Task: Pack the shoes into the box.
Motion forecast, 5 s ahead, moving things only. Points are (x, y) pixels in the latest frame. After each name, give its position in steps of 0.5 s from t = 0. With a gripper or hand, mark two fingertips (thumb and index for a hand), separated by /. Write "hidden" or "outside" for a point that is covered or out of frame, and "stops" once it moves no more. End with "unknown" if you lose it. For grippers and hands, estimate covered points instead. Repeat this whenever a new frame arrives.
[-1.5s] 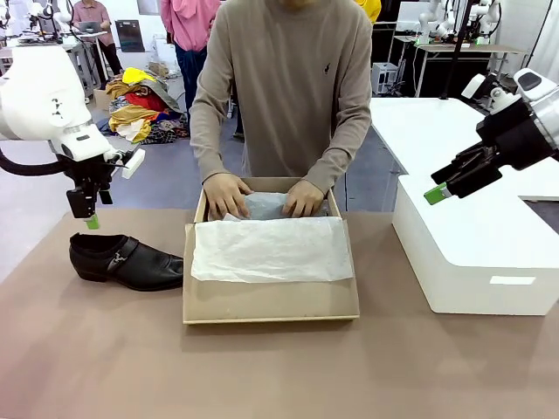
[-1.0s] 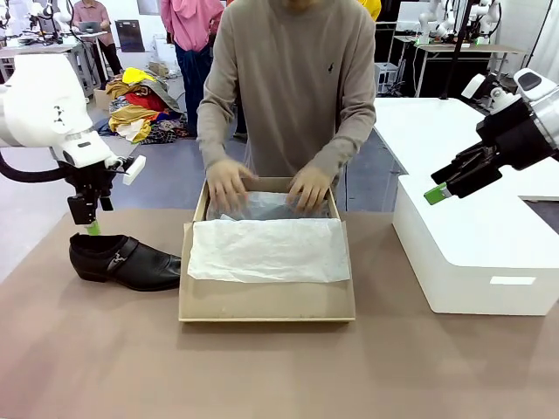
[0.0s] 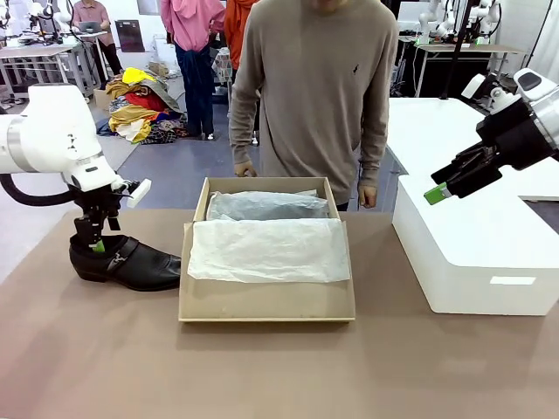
black leather shoe: (125, 264) (125, 264) (125, 264) (125, 263) (119, 257) (105, 225) (97, 194) (104, 180) (104, 181) (115, 177) (130, 171)
robot's left gripper: (99, 252)/(116, 230) (100, 256)/(118, 234) (103, 258)/(115, 242) (106, 253)/(110, 248) (102, 249)/(103, 248) (79, 219)/(79, 218) (70, 188)/(70, 187) (73, 177)/(73, 176) (73, 180)/(73, 179) (78, 175)/(78, 174) (105, 169)/(103, 168)

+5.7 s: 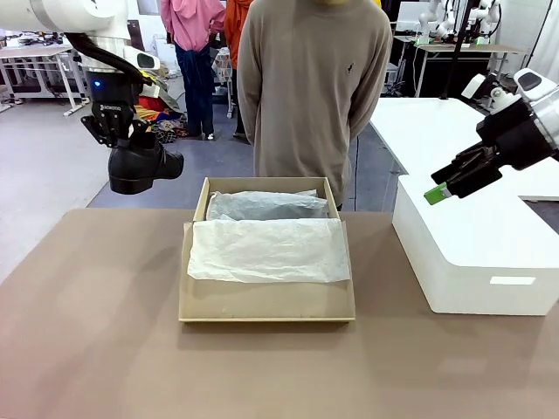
black leather shoe: (142, 164) (142, 167) (145, 164) (161, 153) (187, 150) (191, 151) (209, 147) (229, 156) (246, 169) (248, 172) (251, 173)
robot's left gripper: (123, 165)/(121, 165) (123, 168)/(121, 167) (123, 168)/(121, 168) (145, 152)/(143, 152) (181, 151)/(179, 151) (181, 153)/(179, 153) (203, 149)/(201, 149) (238, 161)/(236, 161) (263, 175)/(262, 176) stops

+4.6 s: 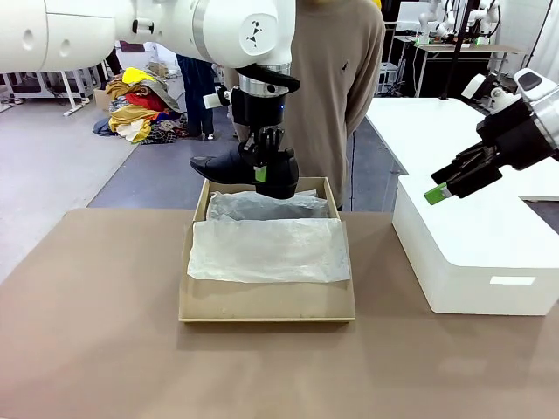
black leather shoe: (248, 172) (252, 173) (264, 178) (270, 184) (270, 187) (267, 194) (270, 201) (272, 204) (273, 209) (273, 218) (272, 222)
robot's left gripper: (264, 178)/(263, 179) (268, 179)/(267, 180) (287, 187)/(287, 188) (296, 193)/(296, 194) (294, 195)/(293, 196) (295, 200)/(294, 201) (298, 204)/(298, 205) (301, 208)/(301, 209) (300, 214)/(300, 215) (300, 217)/(300, 219) (300, 194)/(300, 206)

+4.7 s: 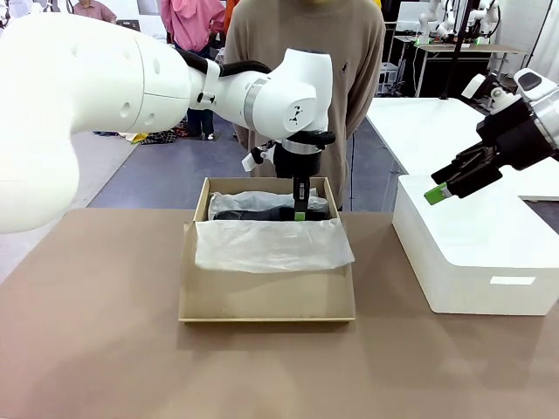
white tissue paper: (273, 245) (273, 239) (273, 233) (273, 232) (273, 232) (273, 232) (273, 232) (273, 231) (272, 228) (271, 219) (269, 217)
hand on the left: outside outside outside outside outside outside outside (274, 172)/(269, 178) (272, 174)/(266, 180) (267, 175)/(262, 181) (265, 152)/(265, 159)
hand on the right: outside outside outside outside outside (353, 176)/(357, 182) (324, 179)/(328, 190) (291, 203)/(295, 217) (280, 212)/(286, 221) (291, 211)/(295, 222) (294, 206)/(305, 218)
robot's left gripper: (301, 213)/(300, 218) (297, 180)/(296, 196) (296, 173)/(295, 195) (297, 173)/(296, 195) (298, 168)/(294, 190) (272, 145)/(251, 164) (253, 145)/(214, 155) (251, 145)/(210, 153) (252, 147)/(211, 154) (197, 145)/(162, 142) (149, 149)/(139, 139)

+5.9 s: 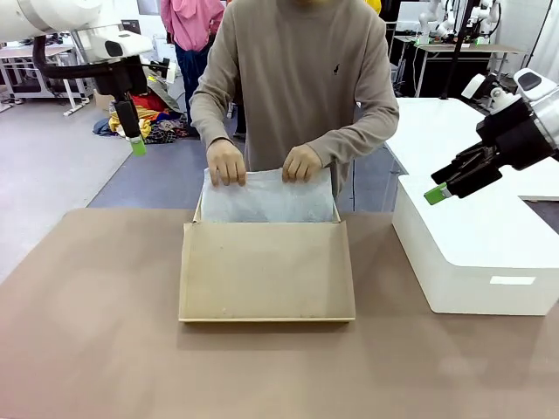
hand on the left: (241, 174)/(243, 184) (245, 185)/(238, 198) (262, 155)/(235, 173) (273, 138)/(266, 149) (264, 173)/(259, 179) outside outside outside outside outside outside
hand on the right: (288, 173)/(285, 182) (287, 186)/(285, 193) (284, 175)/(291, 182) (340, 155)/(347, 164) (357, 190)/(362, 196) outside outside outside outside outside outside
robot's left gripper: (141, 153)/(141, 141) (130, 149)/(136, 135) (118, 160)/(126, 147) (128, 158)/(131, 153) (129, 153)/(129, 153) (128, 151)/(128, 151) (128, 158)/(128, 158) (132, 187)/(132, 187) (143, 210)/(143, 210) (143, 210)/(143, 210) (146, 216)/(146, 216)

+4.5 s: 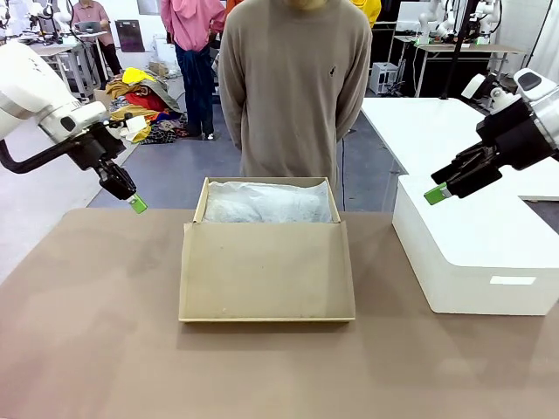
robot's left gripper: (143, 210)/(143, 210) (146, 216)/(146, 216) (157, 232)/(157, 232) (167, 244)/(167, 244) (167, 243)/(167, 243) (169, 244)/(169, 243) (176, 250)/(176, 250) (181, 258)/(181, 257) (190, 263)/(190, 263) (193, 268)/(194, 267) (190, 270)/(191, 270)

